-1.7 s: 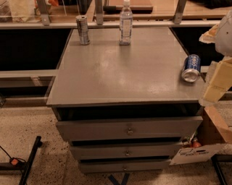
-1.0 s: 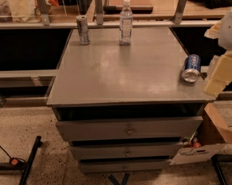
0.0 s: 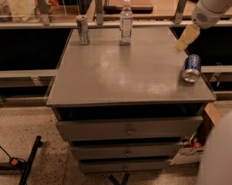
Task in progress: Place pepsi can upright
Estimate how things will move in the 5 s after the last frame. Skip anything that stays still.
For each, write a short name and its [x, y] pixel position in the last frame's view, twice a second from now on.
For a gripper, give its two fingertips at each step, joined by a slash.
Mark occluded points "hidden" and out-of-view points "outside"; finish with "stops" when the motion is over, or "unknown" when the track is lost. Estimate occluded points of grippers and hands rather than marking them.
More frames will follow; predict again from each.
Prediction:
blue Pepsi can: [191, 68] [191, 68] [191, 68] [191, 68] [191, 68] [191, 68] [191, 68] [189, 68] [184, 69] [175, 67] [174, 62]
robot gripper with yellow fingers: [177, 51]/[200, 27] [176, 52]/[204, 29] [175, 52]/[211, 33] [175, 53]/[218, 40] [173, 56]/[221, 50] [172, 59]/[220, 56] [170, 62]/[217, 63] [171, 67]/[205, 65] [173, 70]/[191, 64] [165, 70]/[179, 64] [166, 66]/[175, 58]

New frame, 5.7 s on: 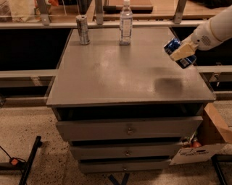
blue Pepsi can: [180, 53] [179, 52] [178, 51] [180, 50] [183, 49] [184, 48] [185, 46] [184, 46] [182, 46] [180, 46] [179, 47]
robot gripper with yellow fingers: [172, 58]/[176, 48] [171, 56]/[176, 47] [170, 55]/[175, 46] [173, 52]/[178, 45] [178, 50]/[182, 43] [179, 48]/[183, 42] [181, 46]/[185, 41] [180, 46]/[184, 41] [178, 46]/[181, 40] [176, 48]/[180, 40] [175, 50]/[179, 41]

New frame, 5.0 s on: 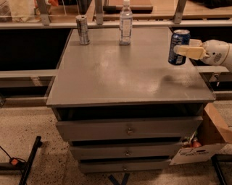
blue Pepsi can: [179, 47] [179, 49] [178, 50] [179, 54] [179, 58] [180, 61] [182, 62] stops
robot gripper with yellow fingers: [175, 50]/[179, 41] [175, 52]/[180, 42] [174, 54]/[179, 44] [174, 58]/[180, 48] [175, 62]/[180, 52] [175, 65]/[181, 55] [183, 70]/[186, 50] [193, 73]/[193, 43] [201, 70]/[202, 37] [210, 66]/[212, 31] [215, 59]/[219, 23]

